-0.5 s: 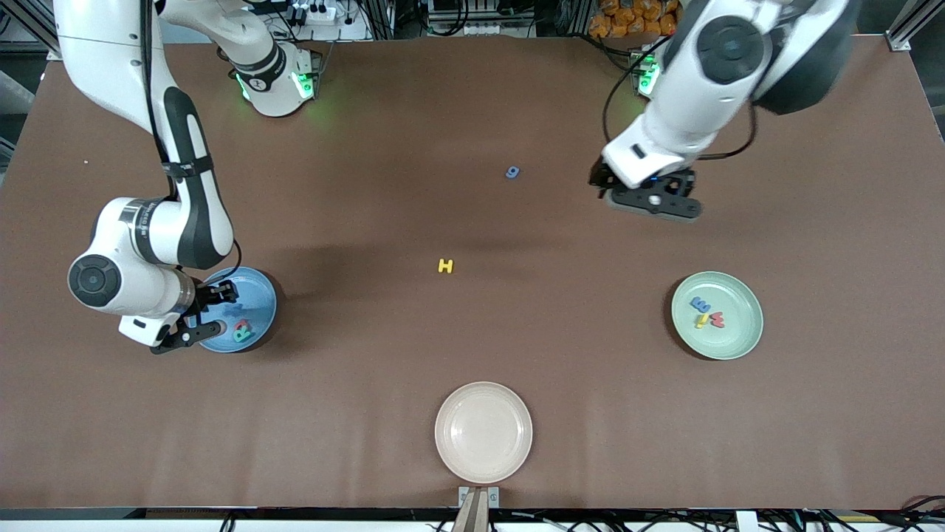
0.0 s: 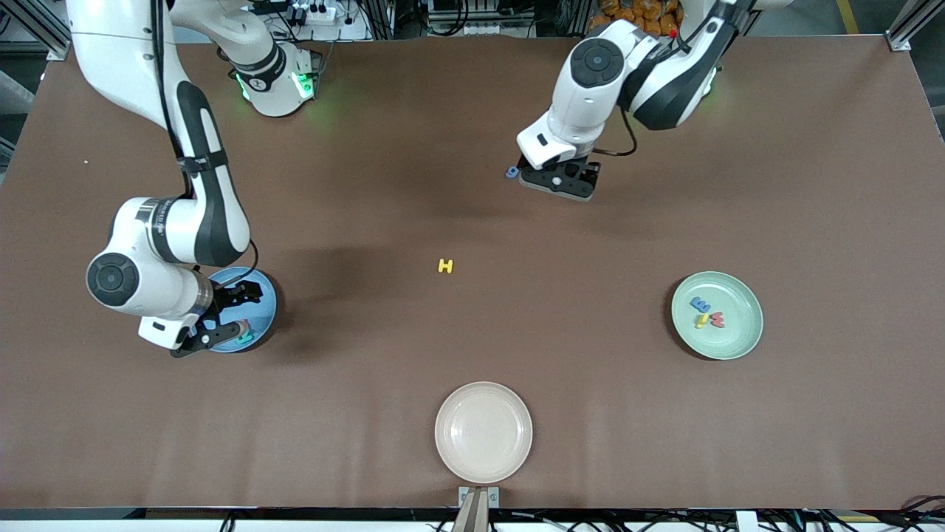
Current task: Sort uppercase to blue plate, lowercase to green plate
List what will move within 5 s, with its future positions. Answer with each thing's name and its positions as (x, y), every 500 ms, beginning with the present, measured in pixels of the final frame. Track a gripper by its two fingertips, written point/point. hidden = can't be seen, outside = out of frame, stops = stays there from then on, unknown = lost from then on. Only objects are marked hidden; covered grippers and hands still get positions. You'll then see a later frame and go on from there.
small blue lowercase letter: (512, 171) hidden hidden hidden hidden hidden hidden hidden hidden (560, 226) hidden
robot's left gripper: (531, 180)/(573, 192) (508, 169)/(543, 184) (501, 159)/(534, 172) (496, 166)/(529, 178) (495, 168)/(528, 178) (499, 165)/(530, 175) (499, 165)/(526, 173) (504, 168)/(518, 173) (518, 183)/(528, 185) (587, 248)/(599, 250) (707, 285)/(720, 289)
robot's right gripper: (215, 314)/(255, 299) (249, 318)/(289, 303) (326, 301)/(366, 292) (386, 288)/(426, 284) (422, 272)/(459, 272) (432, 271)/(468, 270) (404, 291)/(442, 290) (354, 316)/(393, 312) (344, 321)/(383, 316) (372, 306)/(411, 303) (412, 277)/(450, 273)

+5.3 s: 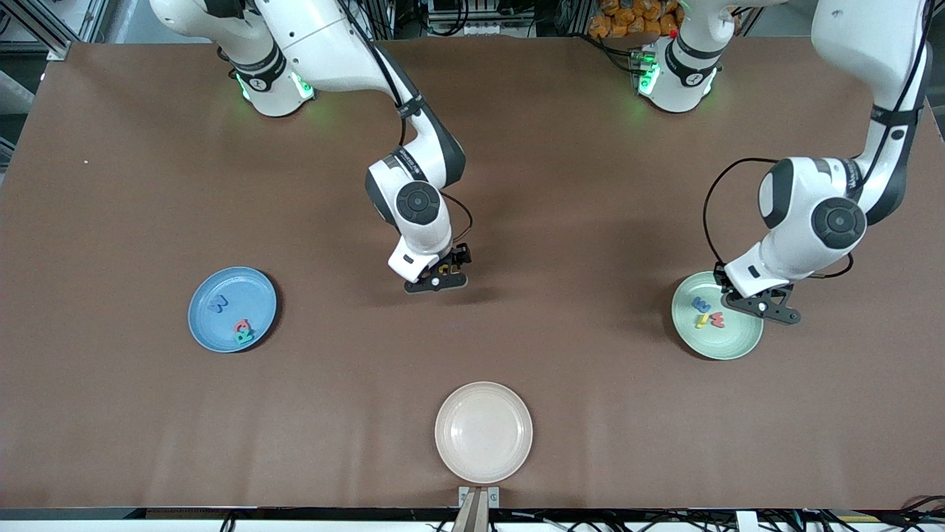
robot's left gripper: (725, 291)/(737, 294) (732, 310)/(770, 319) (784, 275)/(845, 283) (822, 218)/(887, 218) (819, 217)/(884, 217) (816, 216)/(881, 216) (805, 213)/(869, 214) (798, 214)/(861, 214) stops
robot's right gripper: (419, 271)/(456, 266) (421, 271)/(458, 268) (426, 270)/(456, 269) (437, 271)/(450, 270) (361, 312)/(375, 310) (253, 327)/(266, 322) (222, 324)/(245, 315) (213, 320)/(251, 305) (202, 293)/(240, 278) (161, 281)/(206, 269) (75, 269)/(130, 260)

